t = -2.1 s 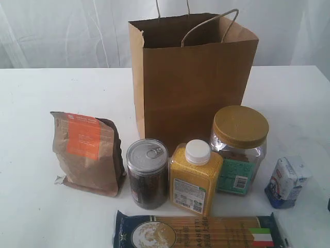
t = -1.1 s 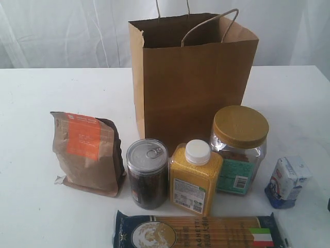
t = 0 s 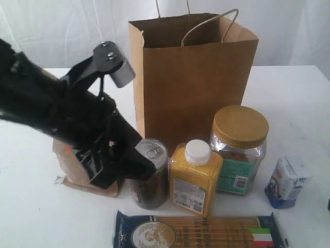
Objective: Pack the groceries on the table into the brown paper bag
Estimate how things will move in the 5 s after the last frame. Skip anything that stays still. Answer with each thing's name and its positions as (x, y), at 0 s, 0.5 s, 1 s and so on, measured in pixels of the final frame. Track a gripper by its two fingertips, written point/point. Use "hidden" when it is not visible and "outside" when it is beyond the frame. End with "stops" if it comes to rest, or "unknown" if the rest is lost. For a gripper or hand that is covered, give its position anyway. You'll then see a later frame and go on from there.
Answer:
dark can with silver lid: (148, 174) (148, 174) (148, 174) (148, 174) (148, 176) (145, 155) (130, 53) (136, 5) hidden hidden (183, 21)
robot's left gripper: (148, 108)/(171, 139) (168, 109)/(186, 146) (170, 101)/(188, 139) (166, 99)/(189, 146) (168, 114)/(189, 159) (168, 117)/(188, 153) outside outside outside outside outside

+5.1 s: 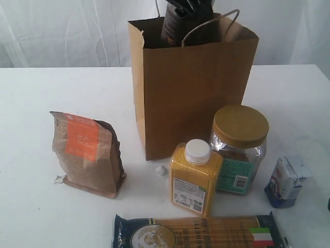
dark can with silver lid: (183, 21) (190, 33) (197, 45) (184, 67) hidden hidden hidden hidden hidden hidden hidden
brown paper bag with handles: (190, 85) (190, 88) (191, 91) (185, 92) (169, 89) (166, 89) (169, 90) (172, 92) stops
robot's left gripper: outside outside outside outside/(243, 27) (181, 14)/(210, 42) (181, 21)/(214, 45) (174, 2)/(210, 17) outside outside outside outside

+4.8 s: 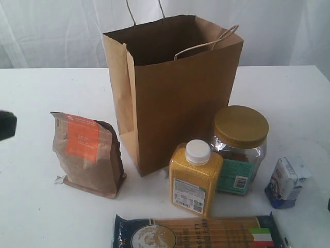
robot's right gripper: outside outside outside outside outside outside outside outside (288, 127)/(313, 108) (182, 157)/(201, 126) (185, 172)/(200, 142)

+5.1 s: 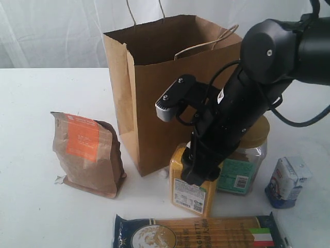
yellow grain bottle with white cap: (195, 179) (194, 180) (194, 160) (264, 117) (284, 63) (269, 3) (225, 4) (199, 18) hidden hidden hidden
robot's right gripper: (186, 178)/(201, 148) (191, 188)/(201, 164) (191, 165)/(207, 142) (263, 126)/(288, 97) (301, 26)/outside outside outside outside (178, 35)/(202, 21) (174, 57)/(196, 44) (170, 43)/(198, 27)

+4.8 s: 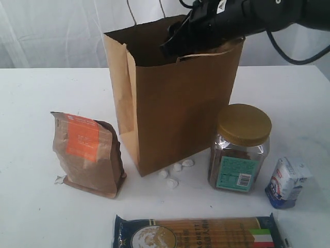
clear jar with gold lid: (240, 148) (240, 148) (240, 148) (240, 148) (240, 148) (240, 148) (237, 146) (233, 142) (232, 142) (233, 137) (233, 136)
robot's right gripper: (170, 47)/(197, 32) (173, 42)/(202, 26) outside (272, 37)/(313, 17) (309, 46)/outside (258, 168)/(303, 159) (222, 176)/(268, 165) (209, 172)/(253, 164) (211, 164)/(254, 157) (239, 140)/(285, 136) (223, 151)/(268, 142)

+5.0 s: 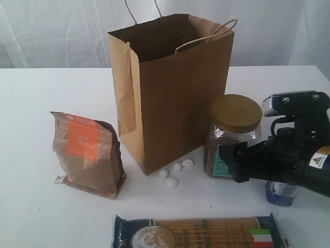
clear jar with gold lid: (233, 136) (223, 128) (220, 125) (222, 123) (226, 121) (226, 121) (226, 121) (226, 121) (226, 122) (240, 103) (284, 20)
brown paper bag with handles: (170, 90) (167, 89) (160, 88) stops
robot's right gripper: (223, 151)/(268, 142) (200, 160)/(242, 150) (198, 154)/(237, 147) (232, 128)/(274, 125) (270, 116)/(314, 116) (237, 91)/(284, 83) (212, 95)/(256, 82) (208, 108)/(249, 94) (208, 106)/(247, 93) (211, 105)/(251, 91) outside

